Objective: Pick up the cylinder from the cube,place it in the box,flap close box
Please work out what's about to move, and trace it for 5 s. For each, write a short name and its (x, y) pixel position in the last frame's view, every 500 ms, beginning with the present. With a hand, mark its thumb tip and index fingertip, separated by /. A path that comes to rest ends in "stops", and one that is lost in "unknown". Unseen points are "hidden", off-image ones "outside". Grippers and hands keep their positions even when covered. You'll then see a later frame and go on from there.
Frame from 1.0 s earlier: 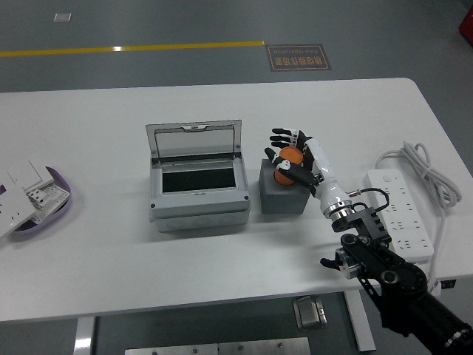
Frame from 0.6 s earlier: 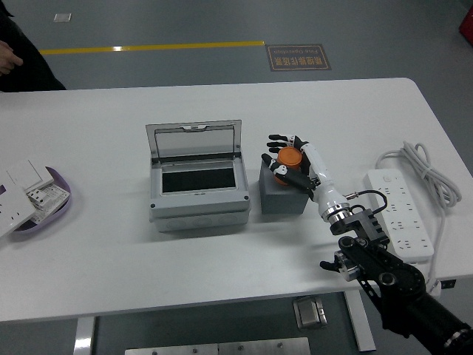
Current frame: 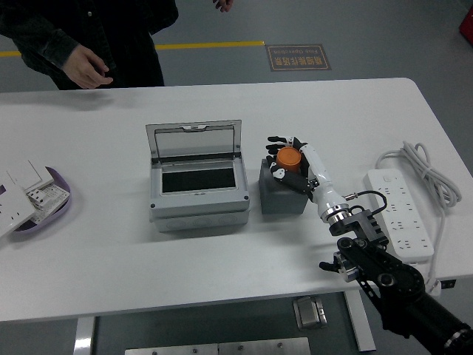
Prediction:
orange cylinder: (287, 166) (280, 161) (255, 146) (189, 166) (193, 177) (204, 177) (204, 178) (197, 179) stops
black and white robot hand: (269, 158)/(269, 139) (265, 155)/(260, 136) (237, 147)/(229, 131) (166, 178)/(154, 163) (177, 191)/(164, 174) (187, 190)/(172, 167) (184, 192)/(169, 167) (169, 196)/(158, 167) (165, 142)/(161, 104) (188, 118)/(185, 86) (197, 132)/(192, 106)
human hand on the left: (107, 70)/(112, 80) (138, 93)/(135, 105) (169, 117)/(147, 140) (169, 124)/(149, 163) (173, 124)/(152, 164) (172, 124)/(152, 164) (170, 124)/(152, 164) (169, 124)/(152, 164) (171, 125)/(151, 164) (173, 127)/(151, 163) (174, 128)/(151, 163)
human hand on the right: (214, 1)/(217, 8) (182, 78)/(192, 85) (255, 113)/(278, 126) (218, 122)/(245, 158) stops

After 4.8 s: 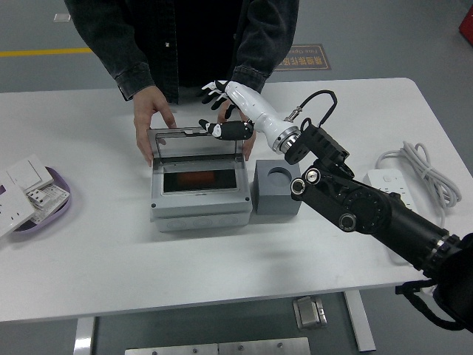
transparent hinged box lid: (197, 143) (197, 149) (198, 166) (199, 175) stops
black and white robot hand: (200, 121)/(198, 95) (192, 143)/(186, 119) (193, 178)/(179, 152) (212, 160)/(204, 134) (279, 133)/(281, 112) (323, 146)/(323, 123) (320, 154)/(322, 124) (323, 155)/(324, 116) (325, 152)/(325, 110) (343, 130)/(322, 108) (361, 116)/(323, 108)
human hand on the left: (174, 127)/(151, 163) (174, 128)/(151, 163) (170, 131)/(144, 163) (115, 80)/(100, 110) outside outside outside outside outside outside outside
human hand on the right: (221, 123)/(247, 159) (222, 124)/(248, 159) (225, 129)/(252, 159) (195, 104)/(211, 120) outside outside outside outside outside outside outside

